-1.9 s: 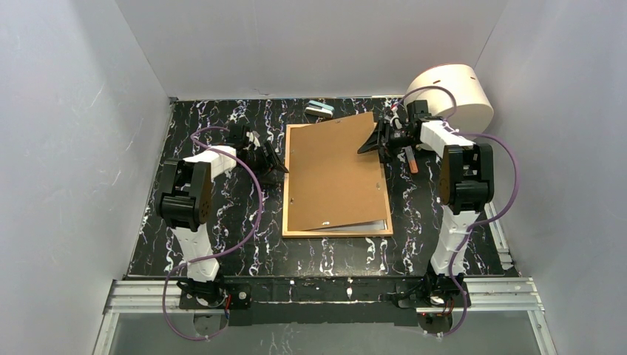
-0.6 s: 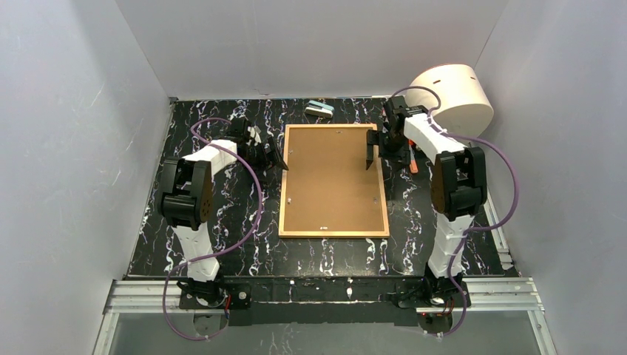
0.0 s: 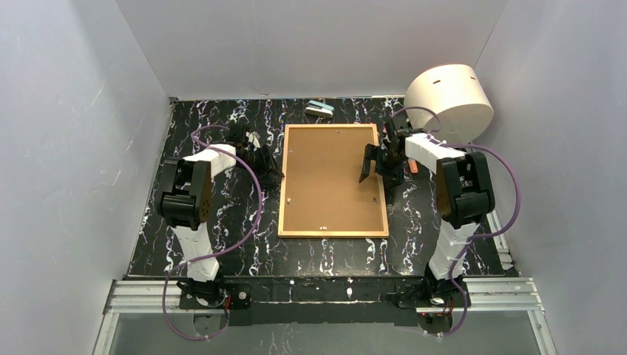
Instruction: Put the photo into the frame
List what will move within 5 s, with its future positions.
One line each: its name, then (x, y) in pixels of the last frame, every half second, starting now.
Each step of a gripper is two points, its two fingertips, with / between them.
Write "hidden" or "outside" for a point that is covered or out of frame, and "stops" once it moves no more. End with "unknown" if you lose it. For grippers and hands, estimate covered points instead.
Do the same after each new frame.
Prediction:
wooden picture frame: (333, 179) (322, 191) (319, 195) stops
brown backing board: (333, 179) (322, 191) (319, 195) stops
robot's left gripper: (274, 183)/(283, 176) (270, 201)/(274, 199) (254, 214)/(271, 207) (255, 206)/(265, 202) (260, 204)/(264, 202) (261, 203)/(265, 202) (259, 204)/(265, 202) (253, 210)/(264, 206) (255, 211)/(264, 208) (258, 213)/(266, 209) (260, 213)/(266, 209)
robot's right gripper: (361, 181)/(382, 187) (358, 195)/(374, 201) (361, 182)/(379, 188) (349, 169)/(363, 173) (353, 164)/(362, 166) (355, 164)/(361, 165) (347, 167)/(366, 171) (356, 207)/(376, 209) (361, 219)/(375, 219) stops

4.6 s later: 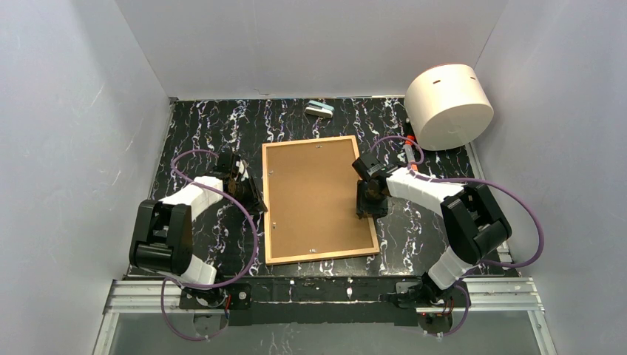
robot's left gripper: (259, 213)/(266, 209) (260, 213)/(266, 209) (260, 213)/(266, 209) (260, 213)/(266, 210) (260, 213)/(266, 209) (250, 211)/(265, 204) (259, 230)/(266, 226) (266, 230)/(268, 228) stops
robot's right gripper: (361, 216)/(373, 218) (364, 216)/(373, 217) (363, 215)/(374, 217) (367, 213)/(372, 214) (367, 213)/(372, 214) (346, 195)/(358, 197) (306, 220)/(310, 220) (279, 221)/(287, 223) (270, 222)/(278, 226) stops

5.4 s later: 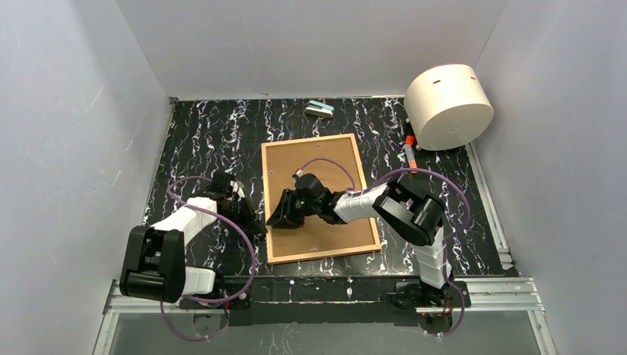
robot's left gripper: (267, 231)/(268, 230) (267, 234)/(270, 232) (273, 234)/(274, 233) (273, 234)/(274, 233) (273, 234)/(274, 232) (266, 206)/(273, 202) (267, 201)/(274, 196) (269, 199)/(273, 196) stops
robot's right gripper: (268, 221)/(274, 224) (277, 204)/(284, 207) (279, 220)/(283, 222) (274, 219)/(280, 223) (274, 218)/(281, 221) (288, 168)/(296, 173) (280, 170)/(286, 174) (272, 168)/(277, 172) (268, 167)/(273, 171) stops

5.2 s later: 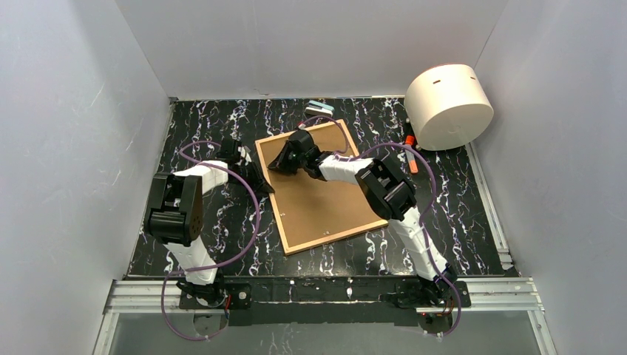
robot's left gripper: (271, 193)/(274, 191) (272, 209)/(276, 206) (263, 193)/(269, 189) (267, 200)/(269, 199) (267, 200)/(269, 199) (267, 199)/(269, 198) (267, 197)/(268, 195) (253, 166)/(262, 159) (259, 146)/(271, 139) (276, 142)/(284, 138) (283, 144)/(287, 142)
robot's right gripper: (270, 167)/(270, 167) (277, 173)/(279, 174) (272, 177)/(274, 178) (269, 184)/(269, 184) (269, 184)/(269, 184) (267, 183)/(267, 183) (272, 175)/(277, 177) (294, 154)/(300, 157) (306, 145)/(312, 149) (302, 141)/(306, 144) (301, 139)/(305, 142)

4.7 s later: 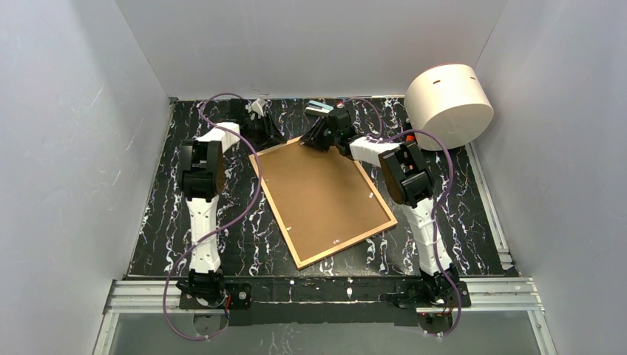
robot's left gripper: (281, 144)/(287, 141) (284, 144)/(287, 142) (283, 137)/(292, 132) (258, 151)/(273, 143) (260, 206)/(273, 196) (270, 209)/(275, 204) (275, 212)/(278, 209) (275, 212)/(277, 209) (260, 201)/(267, 195) (230, 192)/(246, 182) (243, 204)/(260, 193)
robot's right gripper: (302, 139)/(306, 143) (300, 138)/(304, 142) (301, 139)/(306, 145) (330, 151)/(339, 154) (331, 217)/(341, 217) (329, 234)/(336, 233) (333, 239)/(337, 238) (333, 242)/(337, 241) (314, 210)/(323, 209) (279, 198)/(291, 195) (332, 187)/(352, 185)

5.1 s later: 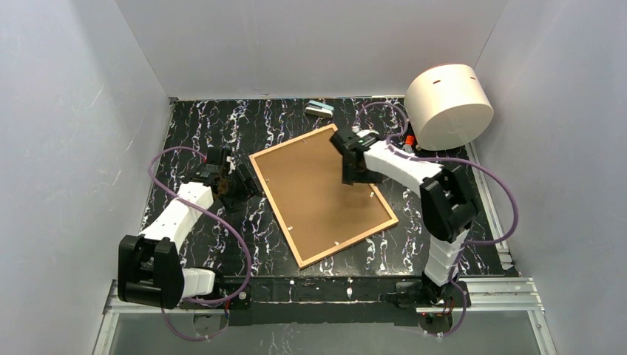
robot's left gripper: (245, 206)/(262, 194) (248, 205)/(265, 194) (249, 207)/(265, 195) (254, 219)/(270, 207) (268, 218)/(274, 211) (269, 217)/(275, 211) (257, 205)/(269, 194) (237, 214)/(253, 200) (233, 231)/(249, 215) (239, 236)/(255, 220) (235, 212)/(250, 191)
robot's right gripper: (354, 184)/(374, 184) (373, 188)/(388, 191) (372, 189)/(381, 191) (372, 190)/(382, 191) (373, 194)/(380, 195) (373, 193)/(380, 194) (364, 175)/(382, 178) (277, 191)/(290, 188) (272, 209)/(280, 206) stops

